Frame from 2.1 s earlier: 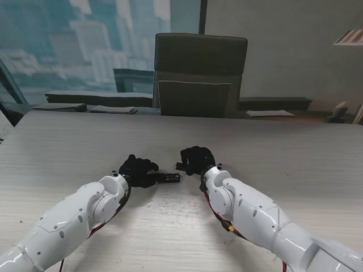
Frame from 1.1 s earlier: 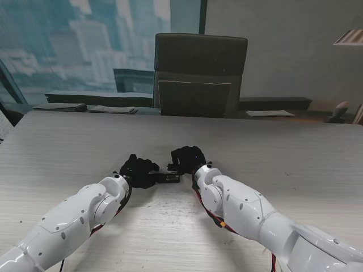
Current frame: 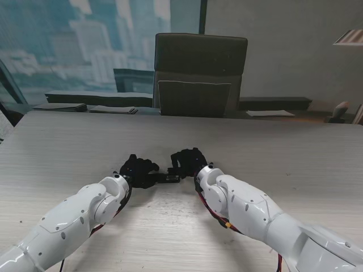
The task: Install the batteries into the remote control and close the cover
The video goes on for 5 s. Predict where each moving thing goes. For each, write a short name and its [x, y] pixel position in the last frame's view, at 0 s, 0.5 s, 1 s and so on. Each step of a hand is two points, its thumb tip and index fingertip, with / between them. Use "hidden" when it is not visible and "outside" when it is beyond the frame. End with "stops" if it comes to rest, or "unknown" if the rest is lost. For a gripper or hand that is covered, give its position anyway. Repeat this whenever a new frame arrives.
black battery cover: [175, 171] [175, 173] [178, 176] [179, 177] [178, 178] stops
right robot hand: [174, 173]/[175, 168] [176, 176]/[176, 169] [181, 179]/[176, 171] [178, 181]/[176, 172] [177, 181]/[175, 172] [175, 178]/[175, 169] [173, 172]/[175, 165] [170, 176]/[174, 168] stops

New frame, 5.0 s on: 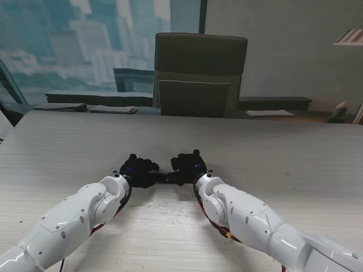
right robot hand: [170, 177]/[175, 170] [170, 178]/[176, 172] [169, 178]/[174, 172] [169, 178]/[173, 170] [171, 176]/[172, 166] [175, 174]/[184, 166] [176, 175]/[187, 169] [175, 176]/[184, 170] [174, 176]/[183, 170] [171, 176]/[181, 170] [169, 175]/[178, 169]

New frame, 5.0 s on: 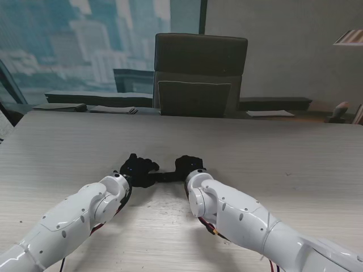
right robot hand: [168, 175]/[178, 169] [168, 175]/[177, 169] [166, 175]/[174, 169] [166, 175]/[173, 168] [169, 175]/[178, 167] [172, 174]/[181, 166] [169, 172]/[179, 164] [165, 172]/[177, 164] stops

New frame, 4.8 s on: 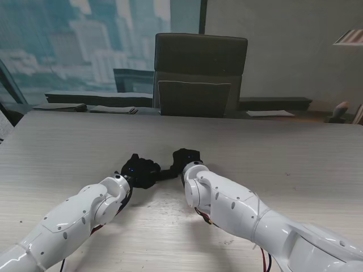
left robot hand: [156, 181]/[159, 169] [154, 180]/[157, 169] [152, 180]/[155, 169] [152, 180]/[155, 168] [153, 180]/[155, 168] [153, 180]/[156, 168] [154, 180]/[157, 168] [154, 180]/[158, 168] [154, 180]/[157, 168] [152, 180]/[154, 169] [147, 178]/[149, 164]
right robot hand: [165, 172]/[175, 162] [165, 172]/[175, 162] [164, 172]/[175, 163] [164, 173]/[175, 163] [163, 173]/[174, 163] [162, 173]/[172, 163] [163, 172]/[172, 163] [164, 171]/[171, 162] [164, 171]/[172, 162] [170, 171]/[180, 161] [181, 173]/[190, 161]

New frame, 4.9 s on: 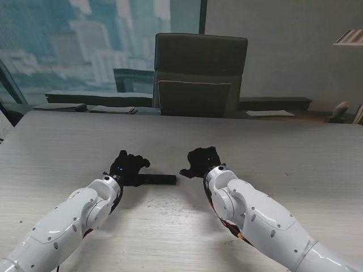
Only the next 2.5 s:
left robot hand: [146, 179]/[149, 166] [151, 173]/[151, 158] [155, 166]/[155, 147] [154, 160]/[155, 136] [150, 164]/[153, 135] [148, 170]/[152, 139]
right robot hand: [180, 172]/[189, 161] [184, 175]/[190, 162] [188, 175]/[189, 156] [192, 173]/[191, 148] [195, 172]/[195, 147] [197, 173]/[197, 146]

